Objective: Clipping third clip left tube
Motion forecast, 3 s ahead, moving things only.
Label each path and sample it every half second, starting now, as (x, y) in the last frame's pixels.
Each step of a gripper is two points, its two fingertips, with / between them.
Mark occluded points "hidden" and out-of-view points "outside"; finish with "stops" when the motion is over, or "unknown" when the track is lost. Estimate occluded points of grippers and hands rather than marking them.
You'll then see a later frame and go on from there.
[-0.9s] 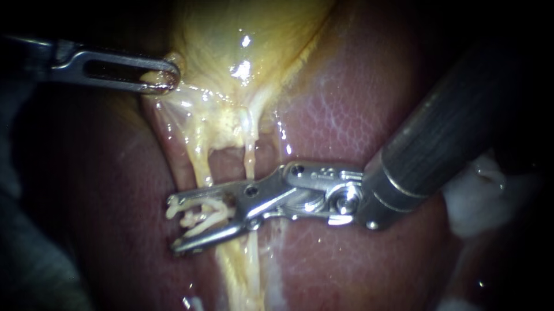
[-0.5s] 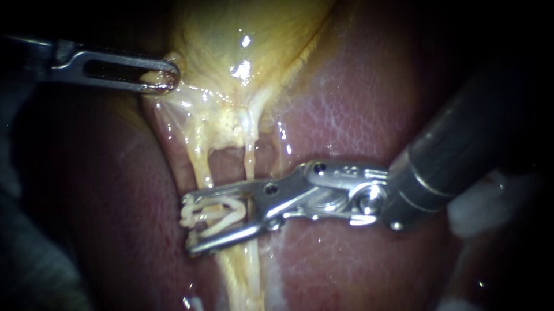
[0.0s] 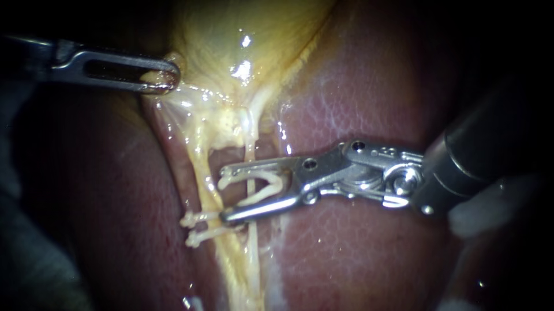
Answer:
white surgical clip: (252, 187) (250, 181) (215, 190) (192, 182) (191, 180) (186, 180) (184, 180)
right gripper: (222, 171)/(222, 219) (218, 167)/(219, 208) (184, 178)/(187, 218) (159, 173)/(165, 210) (159, 168)/(165, 204) (153, 173)/(156, 193) (151, 177)/(153, 187)

